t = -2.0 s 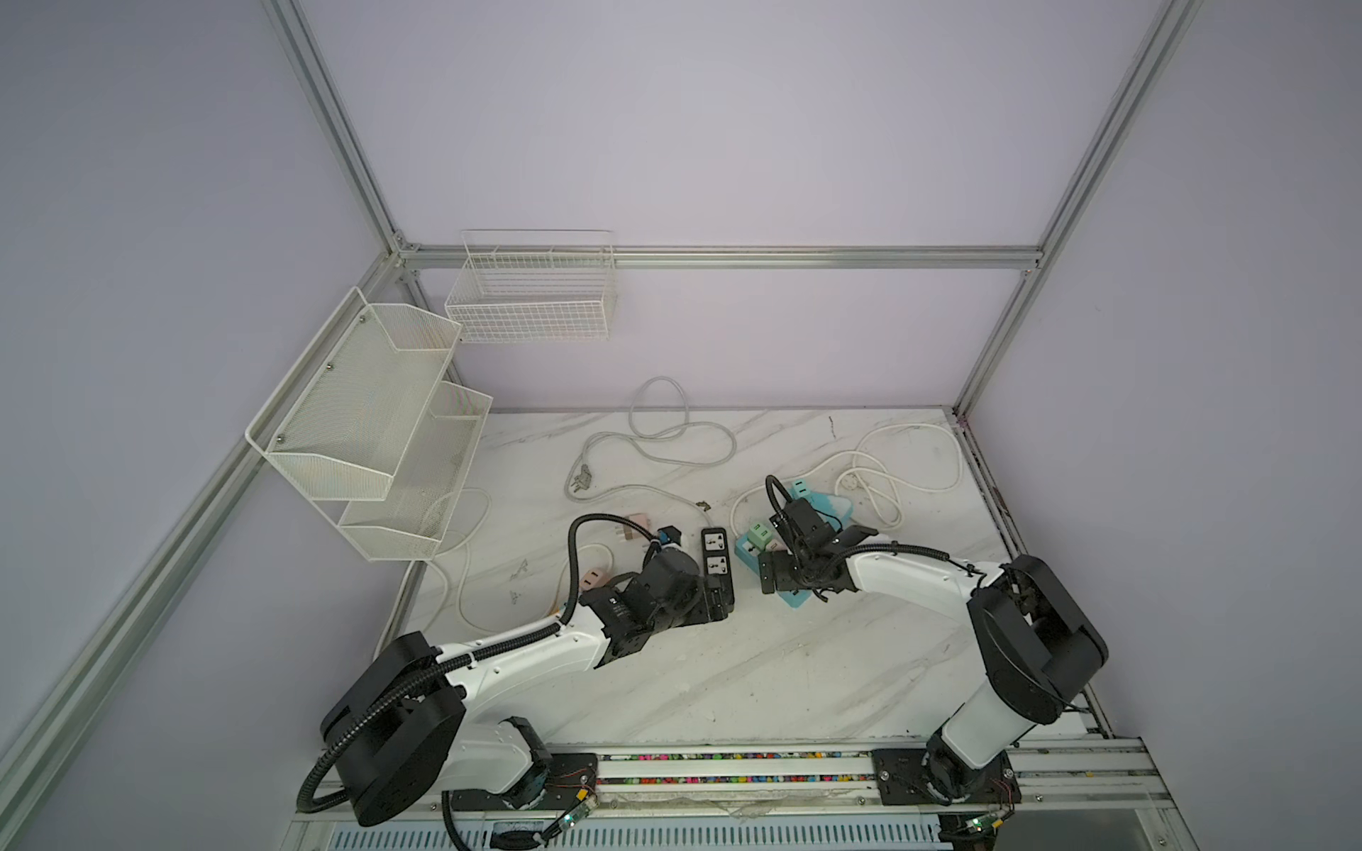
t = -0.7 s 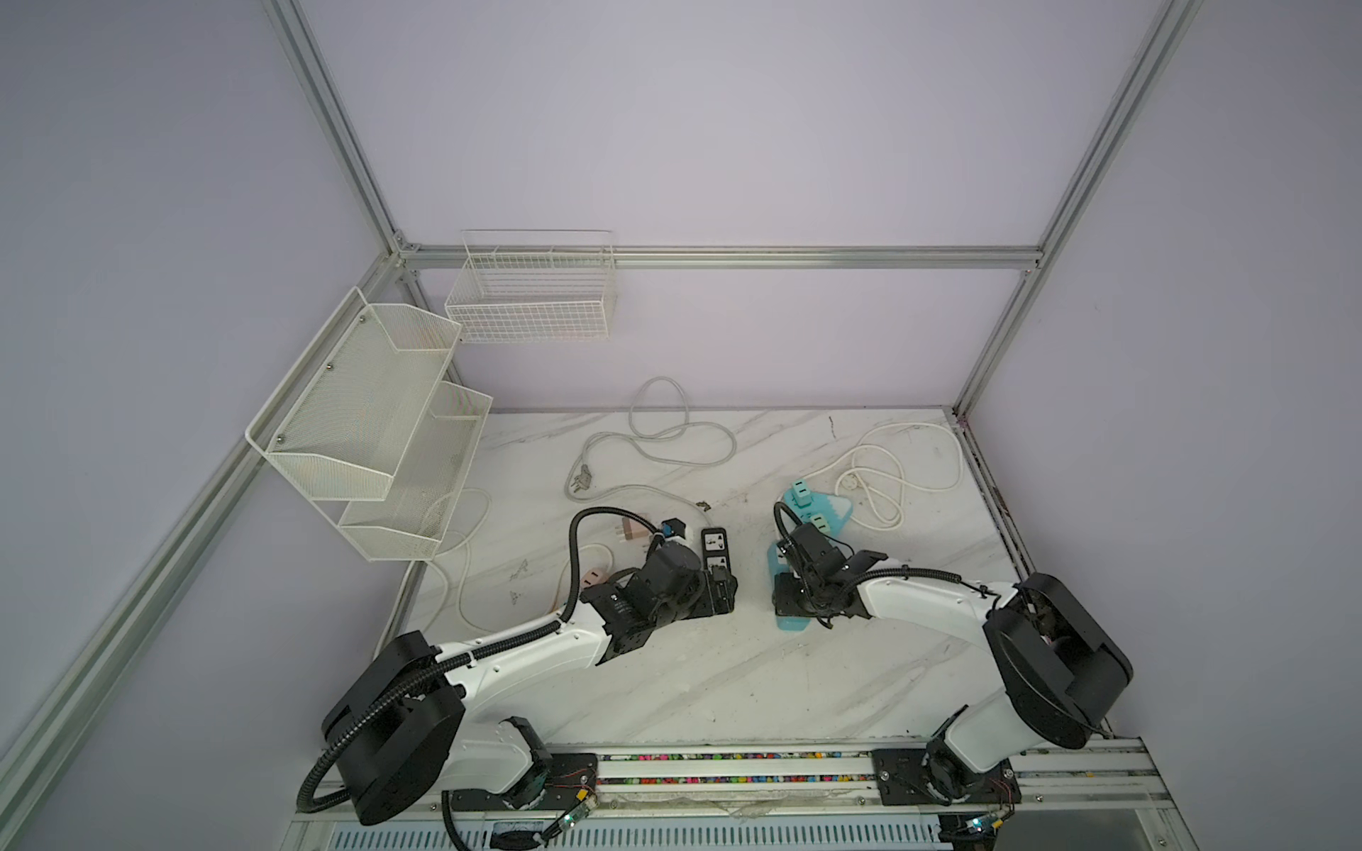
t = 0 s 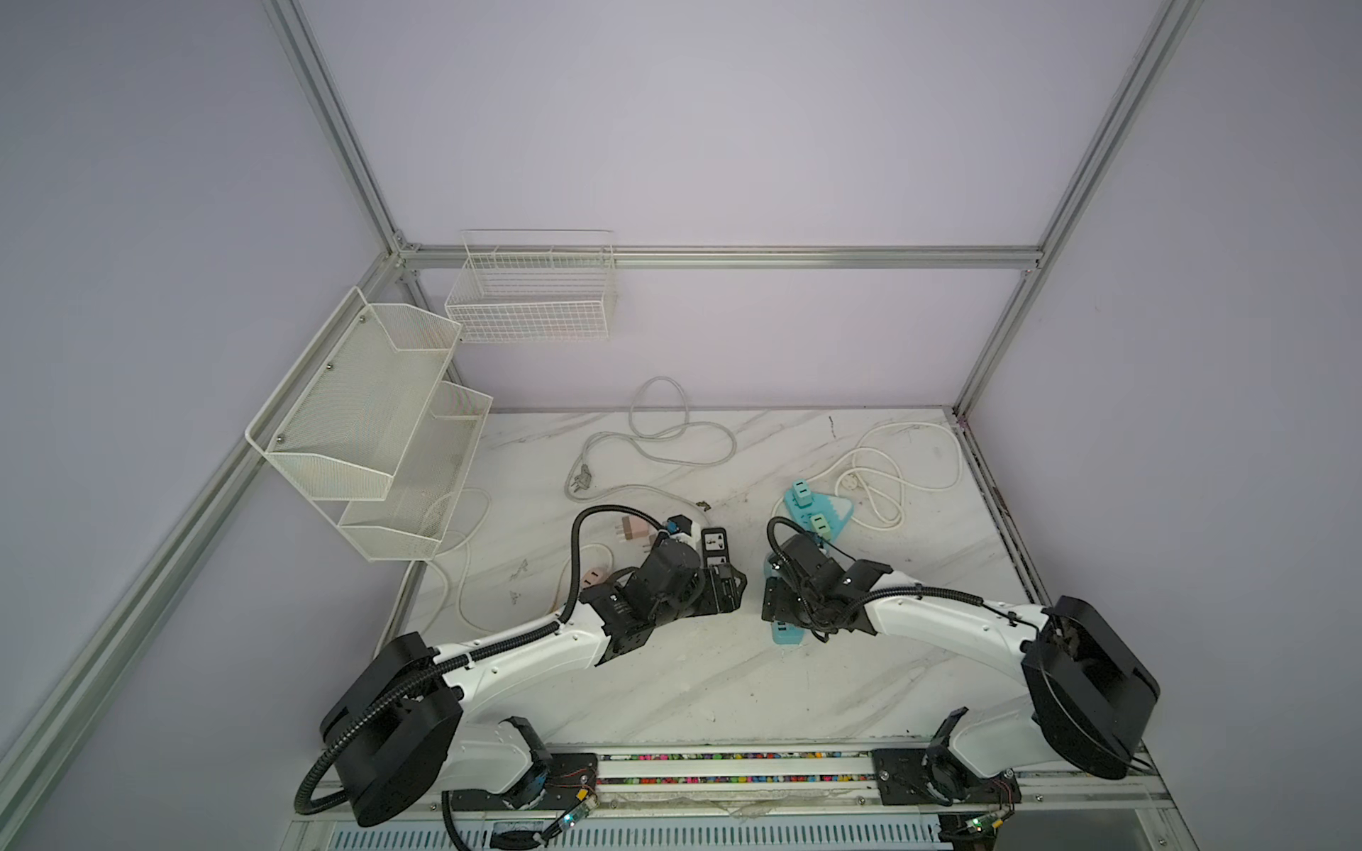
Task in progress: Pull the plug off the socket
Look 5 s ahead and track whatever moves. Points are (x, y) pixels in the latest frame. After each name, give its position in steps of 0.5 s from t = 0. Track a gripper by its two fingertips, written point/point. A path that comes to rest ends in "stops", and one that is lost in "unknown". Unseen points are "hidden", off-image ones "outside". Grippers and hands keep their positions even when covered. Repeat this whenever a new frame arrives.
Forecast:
robot's left gripper: (704, 586)/(746, 580) (734, 597)/(766, 591) (738, 616)/(767, 609) (747, 631)/(773, 625) (762, 626)/(784, 622) stops
robot's right gripper: (765, 604)/(806, 613) (773, 573)/(813, 578) (782, 579)/(818, 579) (779, 579)/(811, 578) (779, 584)/(807, 582) (780, 588)/(802, 586) (782, 588)/(798, 587) (783, 587)/(799, 585) (784, 586)/(800, 585) (790, 577)/(806, 577) (792, 562)/(808, 562)

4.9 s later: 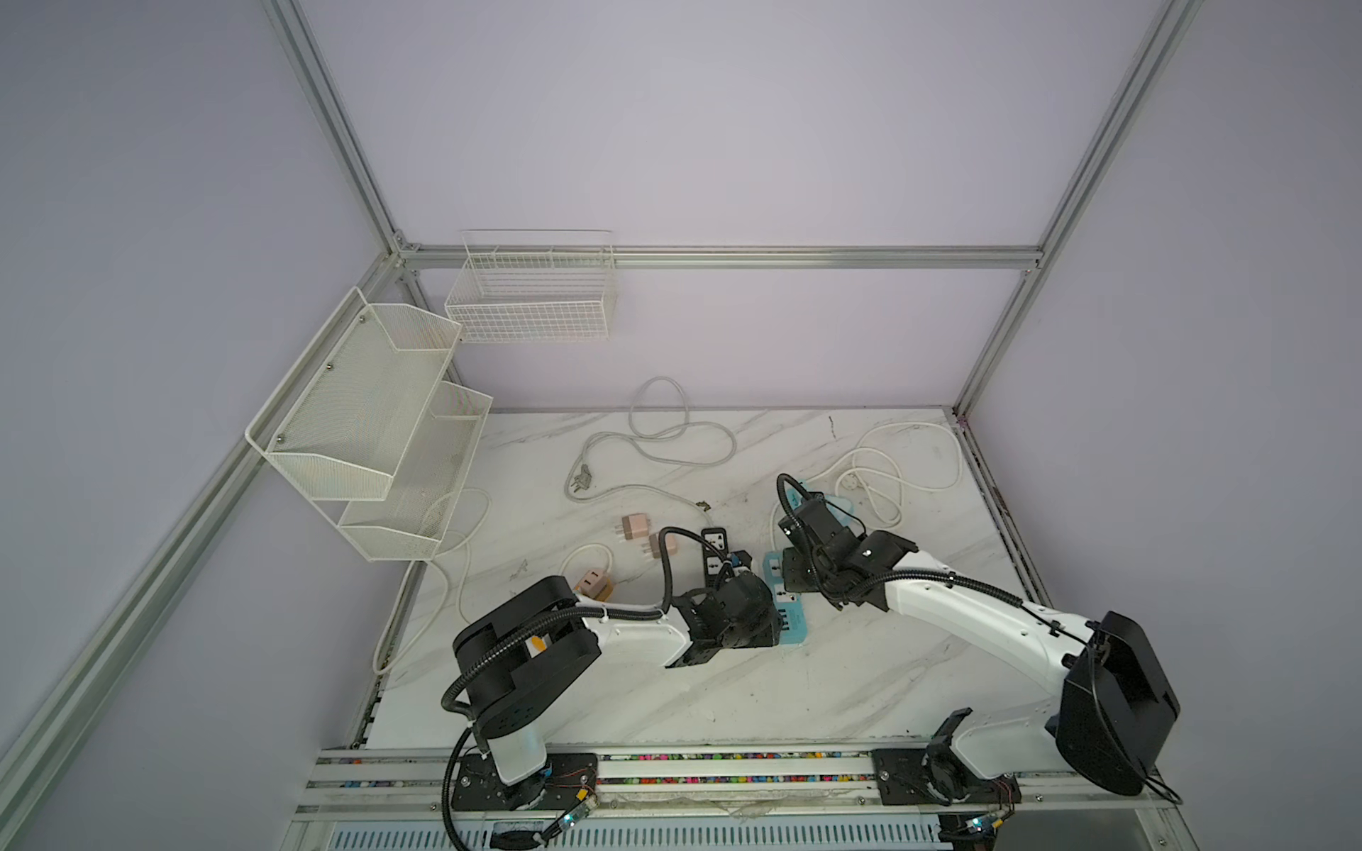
robot's left gripper: (763, 624)/(783, 623) (752, 597)/(776, 597) (675, 591)/(704, 590) (627, 602)/(658, 596) (625, 607)/(657, 600) (629, 606)/(662, 599) (641, 604)/(674, 597) (675, 602)/(708, 597) (718, 589)/(748, 585) (743, 584)/(767, 579) (761, 587)/(783, 584)
robot's right gripper: (791, 567)/(807, 567) (780, 549)/(795, 550) (717, 555)/(730, 555) (670, 570)/(682, 571) (658, 577)/(670, 579) (651, 576)/(674, 579) (654, 560)/(688, 562) (719, 519)/(755, 524) (757, 531)/(796, 534) (768, 534)/(802, 535) (777, 545)/(804, 546)

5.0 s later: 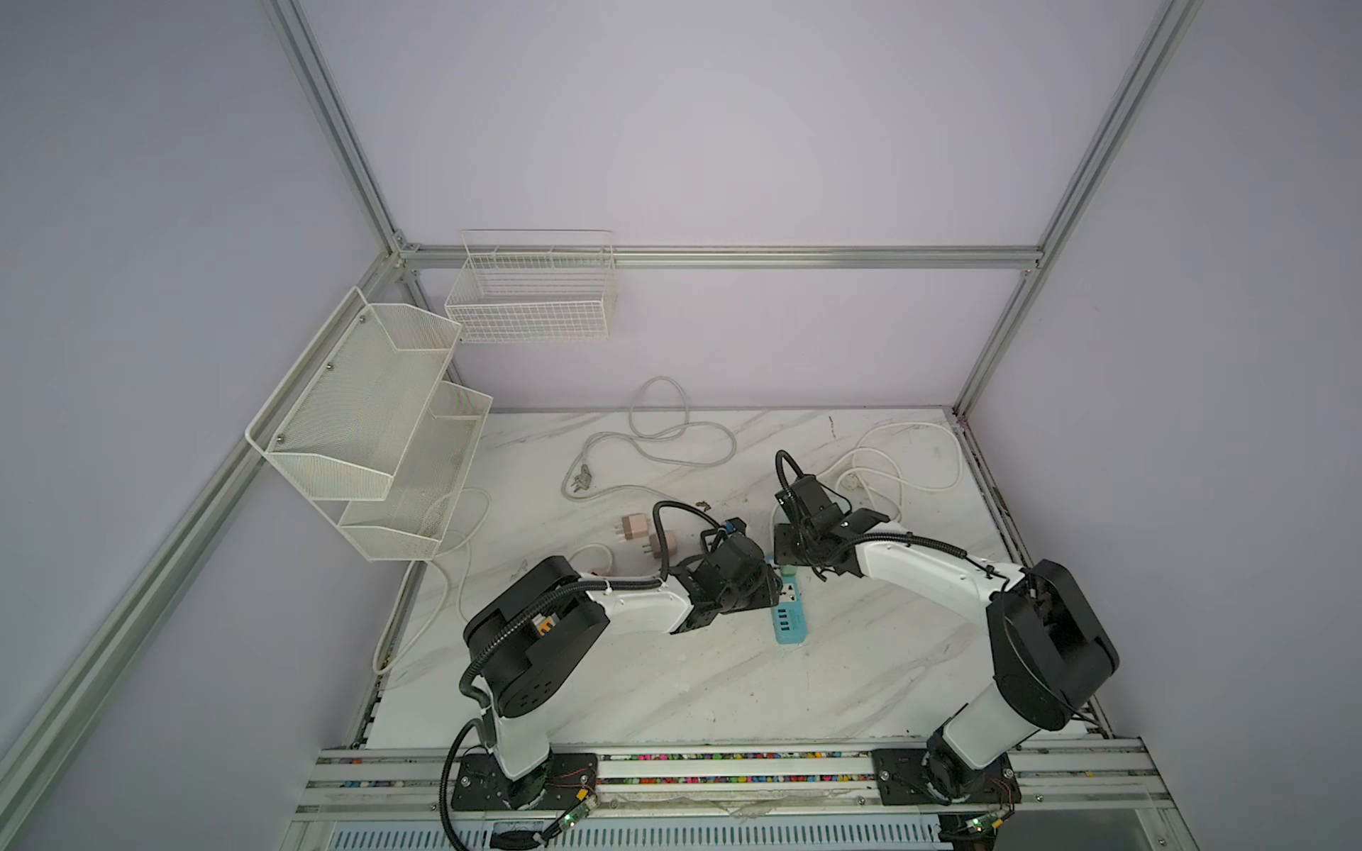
robot's right gripper: (777, 545)/(804, 546) (776, 555)/(799, 556) (776, 559)/(794, 560) (779, 560)/(794, 560) (780, 560)/(795, 560) (783, 560)/(798, 560) (784, 560)/(799, 561) (785, 559)/(800, 559) (785, 553)/(801, 553) (798, 528)/(814, 529) (794, 523)/(809, 525)

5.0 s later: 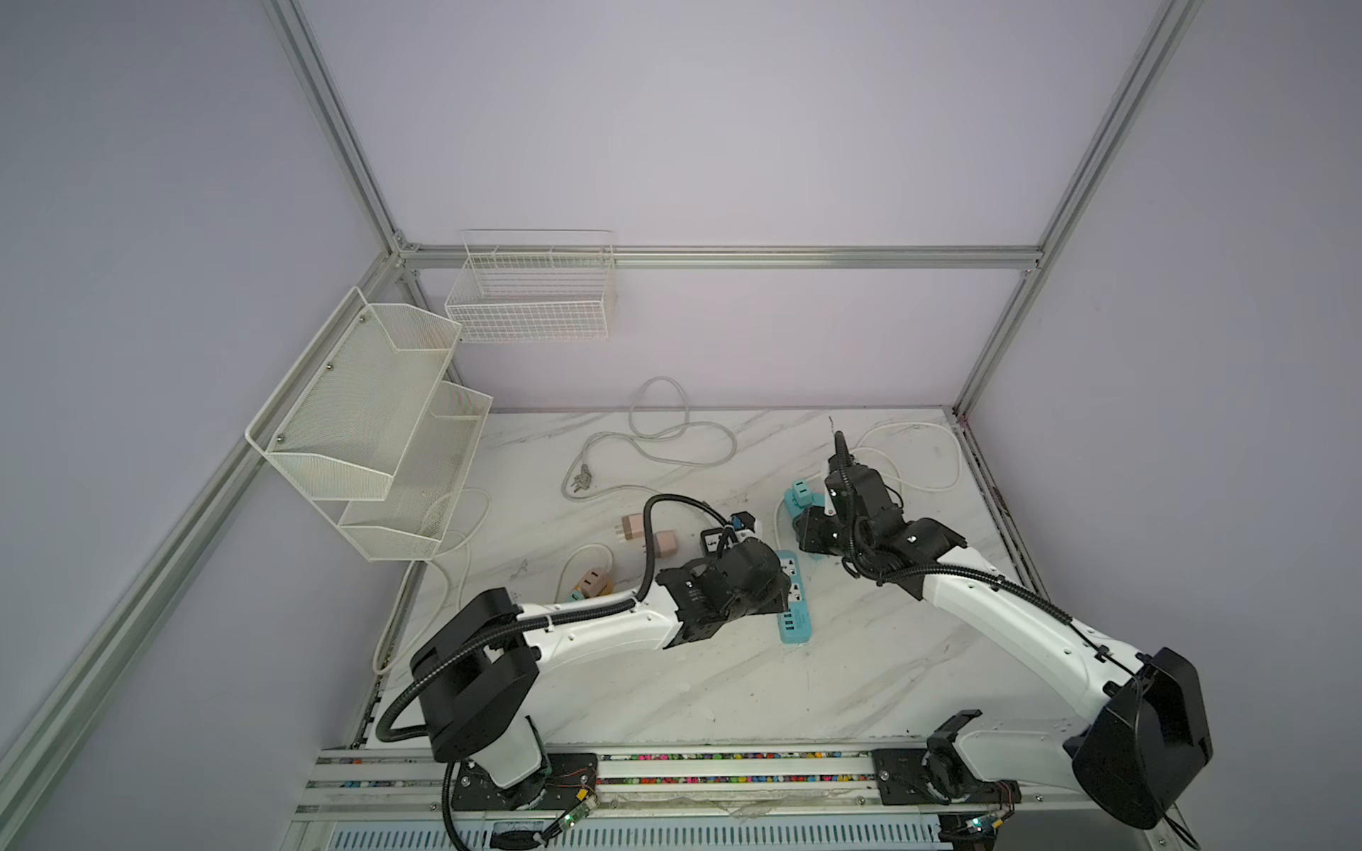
green plug: hidden (756, 564) (723, 594) (700, 614) (694, 617) (700, 619) (700, 619) (700, 619) hidden hidden hidden
robot's left gripper: (771, 584)/(790, 582) (707, 588)/(730, 586) (666, 602)/(692, 598) (649, 612)/(676, 606) (646, 615)/(673, 608) (644, 614)/(672, 606) (647, 613)/(675, 607) (655, 610)/(688, 605) (674, 596)/(707, 593) stops
robot's right gripper: (794, 523)/(809, 525) (754, 555)/(768, 556) (709, 601)/(721, 602) (688, 617)/(699, 618) (681, 616)/(693, 617) (679, 613)/(706, 613) (682, 578)/(722, 578) (768, 503)/(812, 511) (798, 509)/(836, 515) (801, 520)/(828, 523) (811, 528)/(828, 529)

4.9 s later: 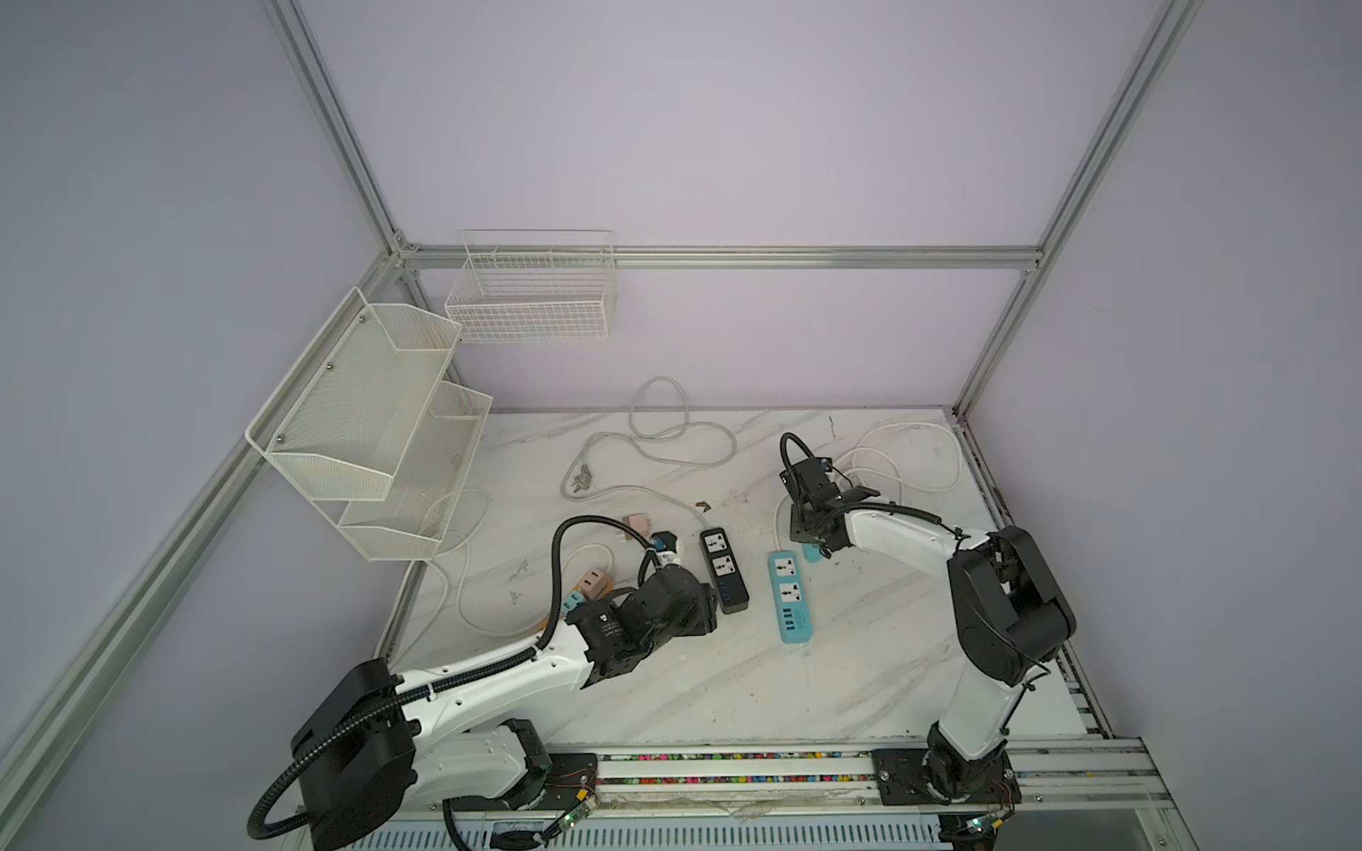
teal triangular socket with plugs: (817, 519) (835, 544) (843, 555) stops
robot's left gripper: (683, 597)/(717, 595) (698, 595)/(731, 593) (758, 572)/(788, 570) (789, 552)/(812, 549) (812, 536)/(830, 535) (822, 545)/(838, 545) (823, 547)/(843, 547) (812, 553)/(837, 553) (799, 561)/(834, 562) (794, 562)/(826, 561) (816, 556)/(839, 554)
robot's right gripper: (808, 525)/(826, 526) (831, 553)/(847, 555) (834, 558)/(854, 562) stops

